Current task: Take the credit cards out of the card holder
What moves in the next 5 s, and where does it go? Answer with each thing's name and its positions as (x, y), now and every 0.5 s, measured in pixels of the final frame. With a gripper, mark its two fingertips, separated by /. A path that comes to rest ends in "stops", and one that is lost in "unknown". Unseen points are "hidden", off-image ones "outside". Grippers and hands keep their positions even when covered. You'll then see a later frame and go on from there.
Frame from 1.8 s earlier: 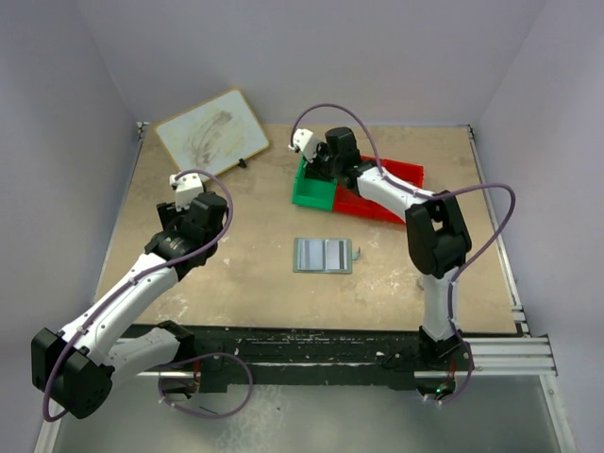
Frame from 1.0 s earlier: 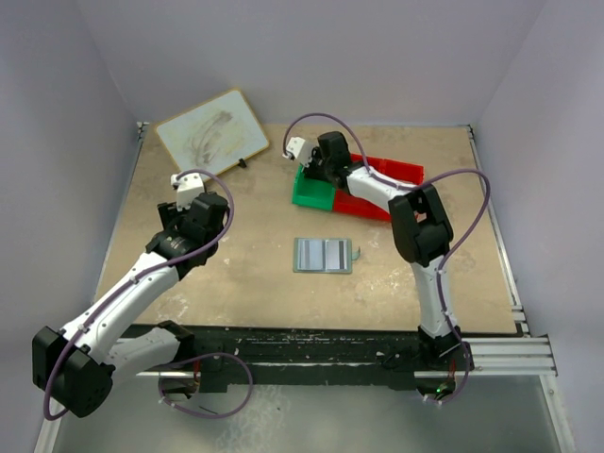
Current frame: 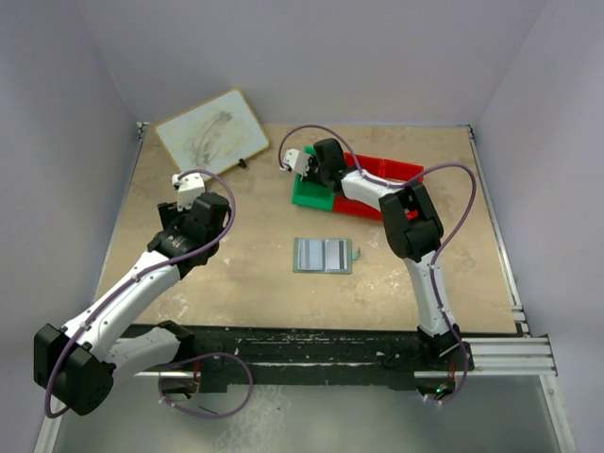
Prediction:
grey-green card holder: (323, 255) (323, 255) (323, 255) (323, 255) (323, 255) (322, 255) (321, 254) (322, 256) (328, 265) (333, 272) (335, 277)
silver card with black stripe: (336, 255) (336, 255) (336, 255) (336, 255) (336, 255) (336, 255) (334, 254) (334, 254) (331, 256) (322, 264) (324, 271)
robot's left gripper: (173, 225)/(204, 218) (174, 226)/(204, 220) (175, 227)/(205, 221) (178, 228)/(208, 223) (205, 226)/(234, 225) (289, 215)/(314, 221) (302, 222)/(325, 229) (307, 236)/(326, 245) (306, 269)/(323, 278) (336, 299)/(352, 309) (315, 289)/(335, 298)
robot's right gripper: (320, 173)/(320, 170) (318, 177)/(320, 170) (317, 170)/(320, 161) (327, 158)/(336, 150) (344, 207)/(356, 206) (336, 257)/(348, 258) (333, 268)/(344, 270) (338, 273)/(350, 276) (335, 258)/(348, 262) (325, 254)/(336, 253) (333, 244)/(346, 243)

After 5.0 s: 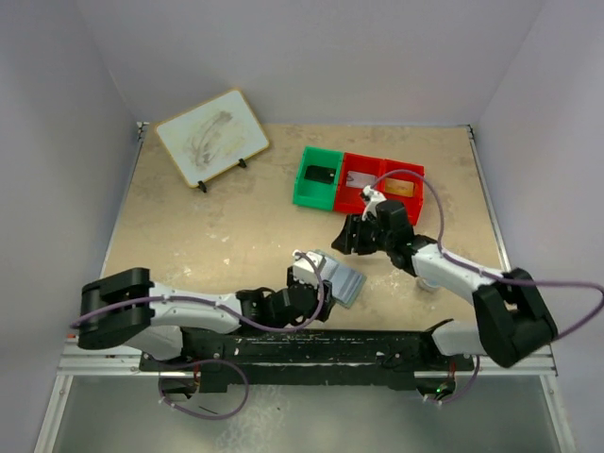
grey-green card holder: (335, 277) (335, 278) (335, 278) (337, 281) (337, 282) (339, 284) (341, 285) stops
silver card with black stripe: (324, 271) (324, 272) (324, 271) hidden hidden (329, 276) (331, 277) stops
robot's left gripper: (315, 289)/(335, 298) (294, 261)/(311, 264) (302, 256)/(313, 257) (315, 263)/(326, 266) (316, 260)/(326, 263) (315, 261)/(324, 264) (318, 269)/(323, 271) (320, 272)/(324, 273) stops
robot's right gripper: (332, 245)/(346, 243) (337, 259)/(346, 262) (325, 265)/(333, 267) (324, 268)/(333, 270) (324, 267)/(333, 271) (327, 271)/(336, 274) (328, 270)/(338, 274) (335, 267)/(344, 273) (335, 271)/(341, 275) (336, 278)/(337, 278) (335, 282)/(337, 283)

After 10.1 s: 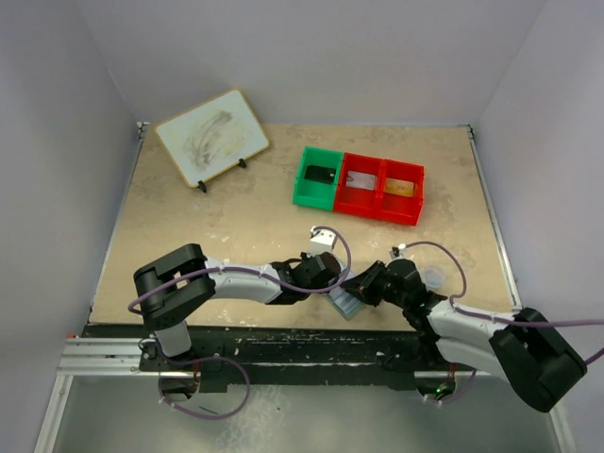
silver card with black stripe: (339, 277) (347, 271) (354, 265) (363, 249) (370, 229) hidden hidden hidden hidden hidden hidden
robot's left gripper: (323, 277)/(327, 278) (321, 276)/(325, 277) (314, 274)/(319, 275) (291, 265)/(313, 267) (250, 247)/(279, 243) (231, 239)/(263, 238) (218, 239)/(251, 240) (212, 240)/(246, 241) stops
robot's right gripper: (341, 285)/(342, 286) (342, 285)/(342, 285) (349, 279)/(349, 279) (364, 255)/(364, 255) (370, 223)/(370, 223) (368, 177)/(368, 177) (359, 173)/(359, 173) (364, 168)/(364, 168) (362, 172)/(362, 172) (364, 173)/(364, 173) (365, 177)/(366, 174)

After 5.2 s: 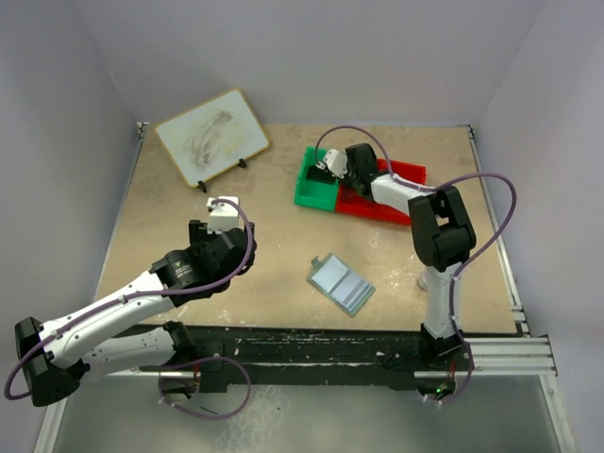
grey-green card holder: (341, 284) (341, 284) (341, 284) (341, 284) (341, 284) (339, 287) (327, 288) (315, 282) stops
robot's left gripper: (209, 240)/(243, 242) (210, 240)/(244, 242) (210, 241)/(244, 243) (244, 260)/(274, 262) (291, 287)/(315, 289) (305, 287)/(321, 287) (311, 267)/(324, 266) (322, 256)/(337, 256) (283, 242)/(304, 239) (235, 253)/(257, 245) (231, 258)/(253, 249)
robot's right gripper: (364, 181)/(367, 176) (365, 180)/(369, 174) (371, 150)/(381, 145) (355, 244)/(366, 243) (353, 263)/(366, 264) (348, 278)/(359, 280) (334, 297)/(342, 299) (309, 296)/(317, 298) (311, 277)/(322, 277) (301, 275)/(319, 270) (295, 277)/(315, 269)

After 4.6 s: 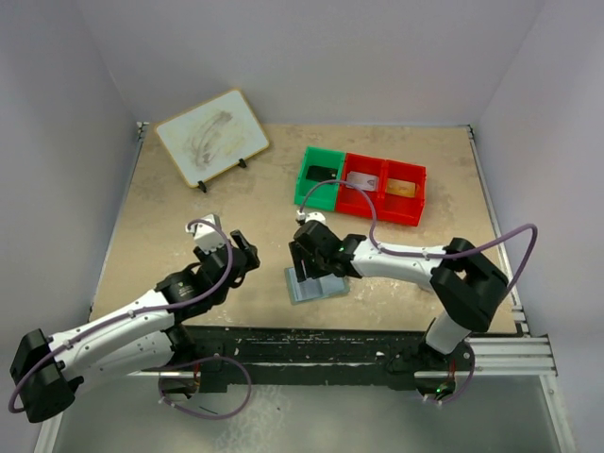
robot's left gripper: (232, 256)/(254, 247) (231, 258)/(254, 250) (237, 259)/(259, 251) (256, 267)/(274, 262) (286, 284)/(298, 283) (299, 296)/(307, 295) (311, 287)/(317, 287) (325, 277)/(334, 277) (325, 267)/(341, 267) (293, 270)/(308, 268) (297, 278)/(308, 277)
robot's right gripper: (298, 274)/(317, 268) (295, 278)/(315, 271) (291, 281)/(308, 275) (292, 279)/(308, 276) (294, 277)/(309, 275) (294, 276)/(308, 275) (295, 271)/(311, 270) (315, 251)/(337, 252) (330, 246)/(352, 248) (318, 265)/(329, 264) (315, 276)/(323, 276)

